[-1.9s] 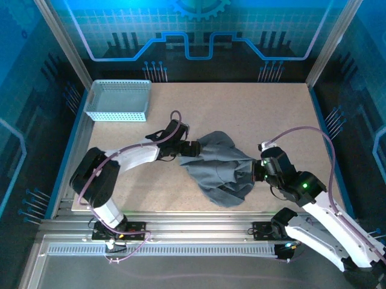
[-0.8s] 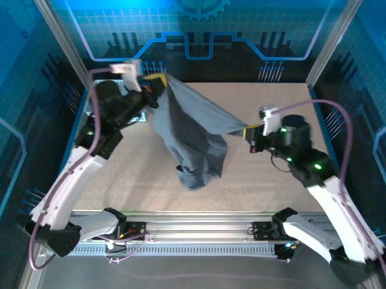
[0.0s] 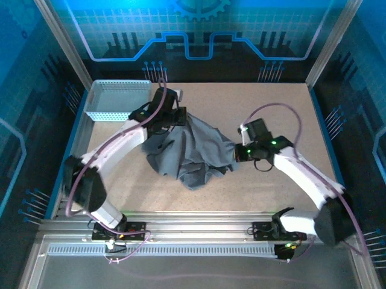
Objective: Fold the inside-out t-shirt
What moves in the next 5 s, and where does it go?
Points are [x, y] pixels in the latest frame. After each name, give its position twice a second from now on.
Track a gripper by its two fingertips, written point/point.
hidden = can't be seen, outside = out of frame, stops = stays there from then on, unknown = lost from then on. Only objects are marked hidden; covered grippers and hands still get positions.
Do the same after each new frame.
grey t-shirt: [188, 151] [188, 151] [188, 152] [190, 154] [192, 156] [193, 157] [193, 157] [194, 155] [198, 150] [204, 151] [220, 155]
robot's left gripper: [183, 115]/[184, 115] [181, 119]/[181, 119] [179, 119]/[179, 119] [179, 117]/[179, 117] [178, 116]/[178, 116] [176, 116]/[177, 116] [182, 118]/[182, 118] [182, 120]/[183, 120] [183, 120]/[184, 120] [195, 120]/[196, 120] [236, 143]/[245, 147]
robot's right gripper: [237, 153]/[238, 153] [237, 131]/[243, 131] [230, 150]/[237, 150] [225, 161]/[231, 161] [233, 171]/[233, 170] [240, 179]/[250, 180] [237, 147]/[243, 150] [231, 145]/[234, 146] [244, 131]/[245, 131] [256, 125]/[257, 125] [272, 122]/[281, 128]

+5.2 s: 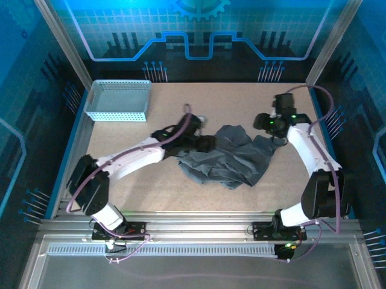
grey t-shirt: [229, 157] [227, 157] [227, 157] [207, 149] [185, 144] [179, 146] [182, 148] [185, 150] [186, 151] [192, 148] [203, 152]
robot's left gripper: [200, 142]/[213, 143] [165, 146]/[179, 141] [182, 141]/[183, 140] [174, 126]/[174, 126] [164, 121]/[164, 121] [168, 132]/[168, 132] [170, 133]/[170, 132] [164, 139]/[171, 138] [177, 155]/[193, 158] [177, 143]/[178, 143] [191, 136]/[191, 136]
robot's right gripper: [258, 124]/[272, 129] [196, 154]/[212, 150] [184, 158]/[197, 154] [211, 136]/[212, 136] [231, 136]/[237, 135] [174, 154]/[186, 148] [177, 141]/[178, 141] [201, 147]/[202, 147] [201, 146]/[201, 146] [211, 145]/[211, 145] [221, 130]/[221, 130]

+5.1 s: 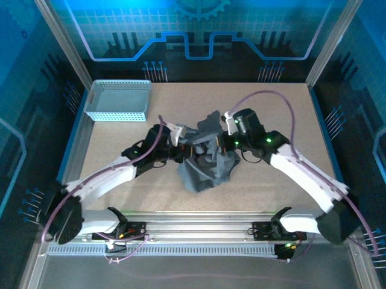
robot's left gripper: [191, 149]/[191, 149] [181, 155]/[186, 155] [184, 148]/[196, 155] [194, 148]/[204, 154] [194, 151]/[199, 154] [191, 148]/[191, 148] [184, 145]/[184, 145] [186, 144]/[186, 144] [183, 142]/[183, 142] [170, 144]/[170, 144] [156, 156]/[160, 155]
robot's right gripper: [220, 139]/[220, 138] [212, 137]/[221, 136] [214, 134]/[225, 131] [222, 141]/[234, 139] [223, 143]/[236, 141] [211, 153]/[220, 151] [195, 160]/[204, 157] [194, 155]/[201, 152] [204, 146]/[204, 146] [204, 149]/[207, 148] [202, 155]/[209, 153]

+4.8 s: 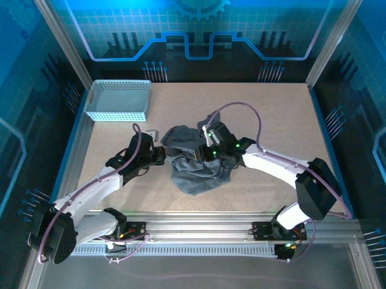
robot's left gripper: [163, 152]/[163, 152] [151, 158]/[161, 157] [175, 155]/[187, 156] [186, 159]/[187, 159] [180, 157]/[180, 157] [175, 169]/[177, 170] [172, 172]/[181, 173] [177, 168]/[185, 167] [179, 158]/[179, 158] [174, 151]/[174, 151] [158, 147]/[166, 145]
robot's right gripper: [198, 153]/[206, 151] [203, 150]/[207, 149] [204, 144]/[212, 142] [207, 154]/[217, 152] [211, 152]/[212, 152] [217, 141]/[218, 141] [214, 152]/[223, 150] [203, 156]/[213, 152] [203, 159]/[212, 155] [203, 154]/[212, 150] [201, 153]/[211, 148]

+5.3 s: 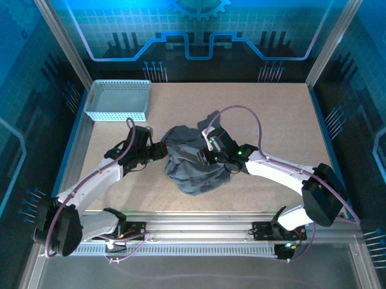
grey t-shirt: [200, 154] [200, 154] [200, 154] [200, 154] [200, 154] [200, 154] [200, 154] [200, 154] [205, 154] [214, 145] [222, 121]
robot's left gripper: [155, 152]/[164, 150] [167, 157]/[173, 155] [167, 161]/[173, 157] [172, 157]/[172, 157] [172, 143]/[173, 143] [173, 149]/[173, 150] [173, 149]/[173, 149] [173, 149]/[173, 149] [156, 144]/[171, 145] [175, 161]/[188, 160] [190, 146]/[190, 146]
robot's right gripper: [201, 153]/[211, 148] [201, 153]/[211, 148] [202, 154]/[212, 149] [202, 154]/[212, 149] [200, 148]/[210, 141] [186, 152]/[188, 139] [180, 159]/[180, 149] [176, 152]/[177, 150] [230, 125]/[230, 125] [274, 145]/[275, 145] [271, 138]/[272, 138]

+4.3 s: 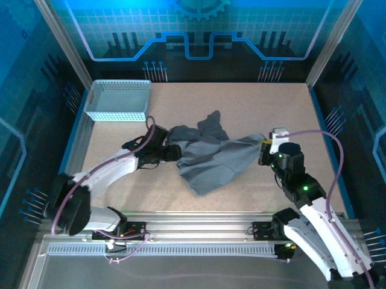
grey t-shirt: [211, 154] [219, 130] [226, 107] [211, 131] [209, 136] [209, 137] [210, 137] [224, 135] [241, 131] [237, 129] [234, 126]
robot's left gripper: [164, 156]/[178, 154] [186, 161]/[190, 161] [180, 79]/[180, 79] [193, 168]/[203, 173] [162, 146]/[176, 145] [164, 145]/[173, 146] [168, 147]/[168, 147] [167, 133]/[167, 133] [134, 106]/[134, 106] [157, 139]/[158, 139] [141, 110]/[141, 110]
robot's right gripper: [264, 141]/[265, 141] [270, 146]/[271, 146] [289, 90]/[289, 90] [279, 136]/[280, 136] [289, 144]/[289, 145] [289, 144]/[289, 144] [290, 144]/[290, 144] [295, 135]/[295, 135] [339, 102]/[339, 102] [303, 129]/[303, 129] [318, 101]/[319, 101]

